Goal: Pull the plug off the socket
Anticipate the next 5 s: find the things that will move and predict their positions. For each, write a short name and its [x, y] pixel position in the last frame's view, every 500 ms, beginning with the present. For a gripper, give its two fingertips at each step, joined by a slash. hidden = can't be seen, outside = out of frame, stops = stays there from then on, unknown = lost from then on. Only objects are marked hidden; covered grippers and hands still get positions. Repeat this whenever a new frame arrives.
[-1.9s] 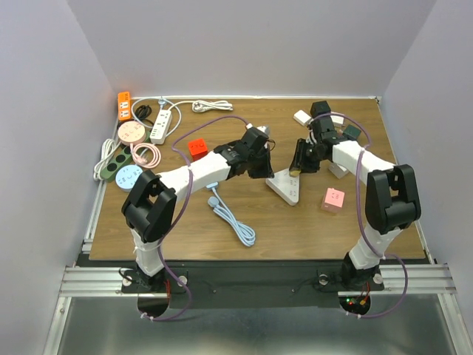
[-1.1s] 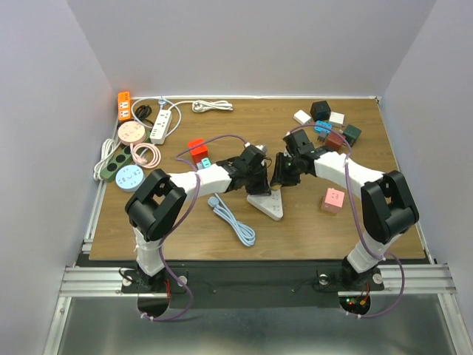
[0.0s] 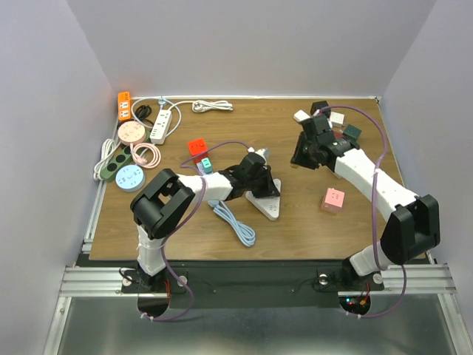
white triangular power strip: [267, 199] [261, 198] [259, 197] [259, 197] [260, 197] [261, 197] [266, 183] [233, 121] [170, 123] [150, 126] [149, 128]
small yellow plug: [295, 164] [325, 173] [327, 176] [326, 177] [326, 177] [326, 177] [326, 177] [326, 177] [326, 177] [326, 177] hidden
robot's left gripper: [277, 195]/[277, 195] [270, 175]/[270, 175] [260, 185]/[260, 185] [236, 207]/[255, 199] [247, 203]/[262, 189] [252, 209]/[265, 197] [259, 191]/[264, 188] [227, 131]/[233, 127] [156, 122]/[160, 117] [144, 137]/[150, 129] [139, 141]/[151, 127]
robot's right gripper: [295, 160]/[302, 162] [331, 173]/[338, 175] [325, 167]/[348, 176] [312, 155]/[334, 165] [308, 163]/[330, 173] [308, 163]/[330, 173] [308, 163]/[330, 173] [308, 164]/[330, 173] [303, 165]/[324, 174] [257, 178]/[278, 177] [222, 189]/[242, 180]

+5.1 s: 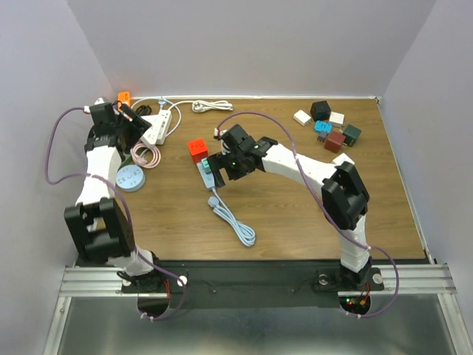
light blue power strip: [205, 169] [205, 169] [210, 172] [231, 184] [249, 197] [250, 197] [250, 197] [250, 197] [251, 198] [256, 198] [257, 197]
small teal plug: [206, 164] hidden hidden hidden hidden [253, 195] [253, 195] [253, 195] [253, 195] [255, 191] [267, 189]
red cube plug: [197, 149] [197, 149] [201, 152] [222, 163] [243, 176] [245, 176] [245, 176] hidden [246, 176] [250, 176] [253, 176]
robot's left gripper: [138, 138]/[150, 124] [147, 161]/[159, 147] [152, 164]/[163, 152] [195, 185]/[205, 178] [221, 194]/[230, 189] [240, 192]/[240, 192] [246, 193]/[246, 193] [246, 192]/[246, 192] [247, 192]/[247, 192] [254, 194]/[254, 194] [257, 195]/[257, 195]
robot's right gripper: [215, 185]/[235, 175] [201, 183]/[220, 172] [207, 181]/[216, 177] [232, 198]/[244, 194] [242, 212]/[264, 209] [242, 199]/[266, 198] [247, 200]/[272, 199] [245, 196]/[265, 193] [250, 193]/[257, 192] [255, 191]/[262, 189] [265, 182]/[273, 181]

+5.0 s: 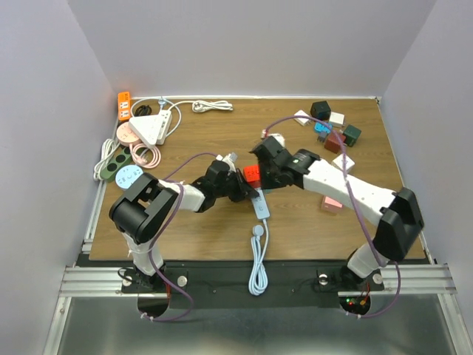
small teal plug: [267, 189] [316, 175] [326, 171] [328, 171] [330, 171] hidden hidden hidden hidden hidden hidden
robot's right gripper: [266, 182]/[274, 181] [326, 171]/[334, 173] [315, 162]/[339, 168] [285, 144]/[309, 145] [249, 165]/[271, 161] [238, 180]/[260, 174] [243, 178]/[259, 175] [245, 177]/[261, 174] [247, 170]/[263, 168] [246, 169]/[263, 168] [243, 171]/[259, 170]

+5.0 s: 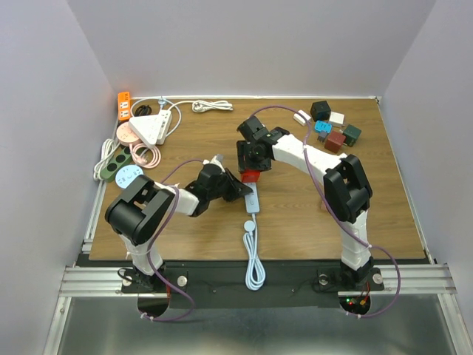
light blue power strip: [251, 191] [251, 191] [251, 191] [251, 191] [251, 191] [251, 191] [251, 191] [252, 191] [243, 175] [212, 138] [185, 124]
red cube plug: [251, 172] [251, 172] [248, 150] [307, 144] [320, 149] [316, 147] [310, 146] stops
robot's left gripper: [250, 189]/[250, 189] [252, 187]/[252, 187] [254, 187]/[254, 187] [248, 186]/[248, 186] [246, 165]/[246, 165] [245, 184]/[245, 184] [248, 199]/[257, 198] [249, 218]/[263, 218] [256, 219]/[256, 219] [218, 168]/[218, 168] [179, 144]/[179, 144]
robot's right gripper: [243, 171]/[259, 170] [242, 172]/[258, 171] [240, 148]/[257, 149] [300, 140]/[317, 144] [317, 146]/[333, 150] [317, 141]/[339, 146] [317, 125]/[341, 133] [314, 143]/[339, 151] [314, 144]/[339, 152] [313, 147]/[337, 155] [310, 154]/[334, 163]

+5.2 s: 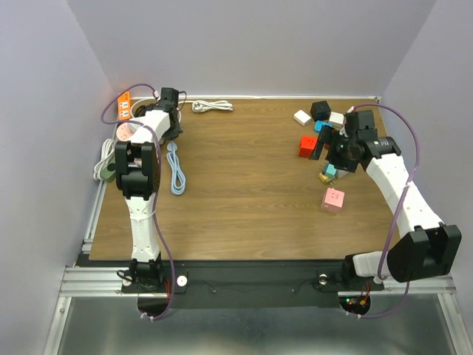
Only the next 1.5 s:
robot's left gripper: [172, 139]/[173, 139] [162, 127]/[179, 123] [164, 101]/[184, 97] [165, 95]/[185, 100]

